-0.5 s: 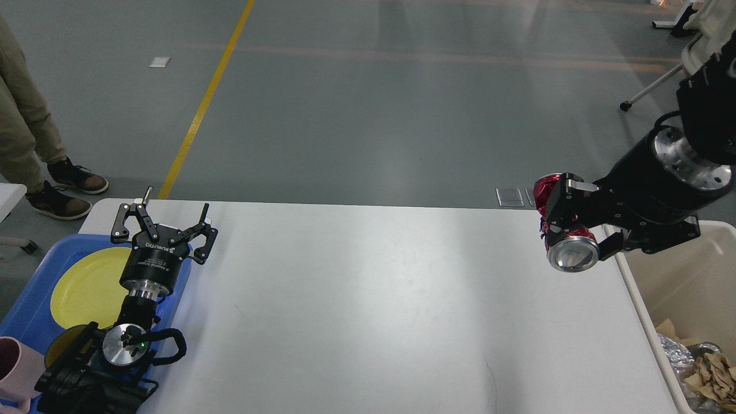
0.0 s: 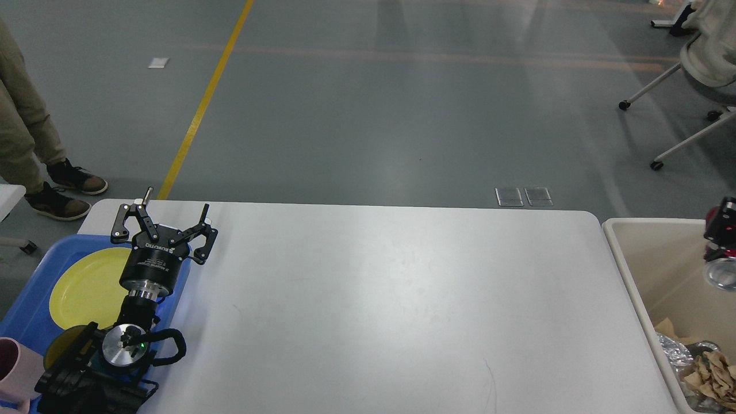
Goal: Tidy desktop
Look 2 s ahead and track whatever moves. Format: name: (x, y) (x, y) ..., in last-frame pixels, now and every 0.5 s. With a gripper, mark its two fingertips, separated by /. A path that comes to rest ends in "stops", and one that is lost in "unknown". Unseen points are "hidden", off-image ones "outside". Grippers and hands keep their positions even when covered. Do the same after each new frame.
crushed red can: (725, 250) (725, 296) (725, 343) (697, 341) (663, 316)
robot's right gripper: outside outside (723, 377)/(723, 377) (696, 369)/(735, 394) (703, 352)/outside

